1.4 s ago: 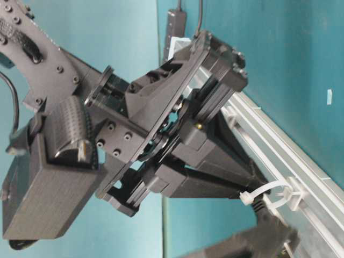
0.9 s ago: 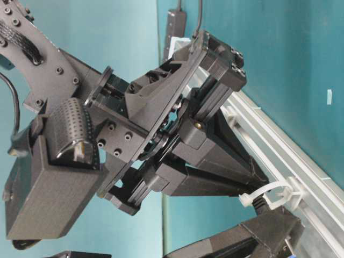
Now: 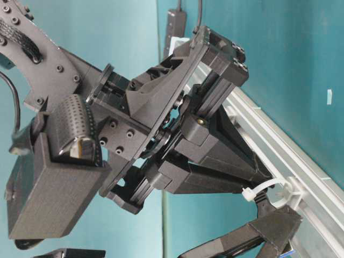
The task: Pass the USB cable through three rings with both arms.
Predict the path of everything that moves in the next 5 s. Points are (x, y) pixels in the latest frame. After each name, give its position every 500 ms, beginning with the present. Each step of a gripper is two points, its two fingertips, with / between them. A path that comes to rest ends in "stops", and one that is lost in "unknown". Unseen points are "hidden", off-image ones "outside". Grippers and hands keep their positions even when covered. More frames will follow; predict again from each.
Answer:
black USB cable: (219, 132) (219, 132) (219, 134) (216, 130) (215, 128) (214, 127) (214, 127) (215, 128) (221, 130) (224, 131) (224, 131)
left gripper: (273, 178)/(269, 188) (273, 179)/(269, 188) (279, 172)/(228, 211) (273, 182)/(218, 220) (219, 178)/(176, 202) (138, 156)/(112, 170) (100, 96)/(85, 109) (72, 47)/(64, 58) (60, 18)/(54, 24) (53, 1)/(47, 3) outside
right gripper: (300, 218)/(286, 207) (300, 220)/(287, 210) (311, 248)/(299, 240) outside outside outside outside outside outside outside outside

